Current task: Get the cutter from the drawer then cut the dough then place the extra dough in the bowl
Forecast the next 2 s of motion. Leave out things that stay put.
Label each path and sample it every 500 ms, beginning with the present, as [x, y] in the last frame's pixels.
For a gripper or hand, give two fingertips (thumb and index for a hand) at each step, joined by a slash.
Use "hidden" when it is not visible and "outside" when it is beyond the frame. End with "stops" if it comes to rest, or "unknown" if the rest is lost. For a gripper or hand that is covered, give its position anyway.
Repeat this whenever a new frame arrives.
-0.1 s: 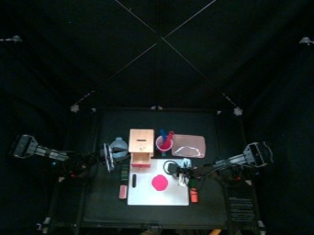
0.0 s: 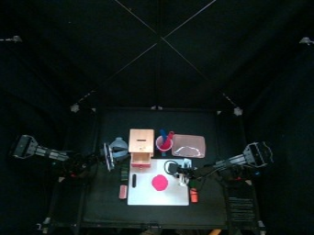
left gripper: [129, 156]/[127, 149] [125, 151]/[122, 144] [122, 146]/[118, 138] [128, 139]/[125, 131] [135, 134]/[133, 125]
right gripper: [181, 184]/[184, 170] [170, 187]/[172, 172] [160, 189]/[161, 175] [153, 191]/[154, 176] [148, 189]/[150, 175]
hand on the left: outside outside outside [104, 233]/[106, 224] [110, 229]/[112, 220]

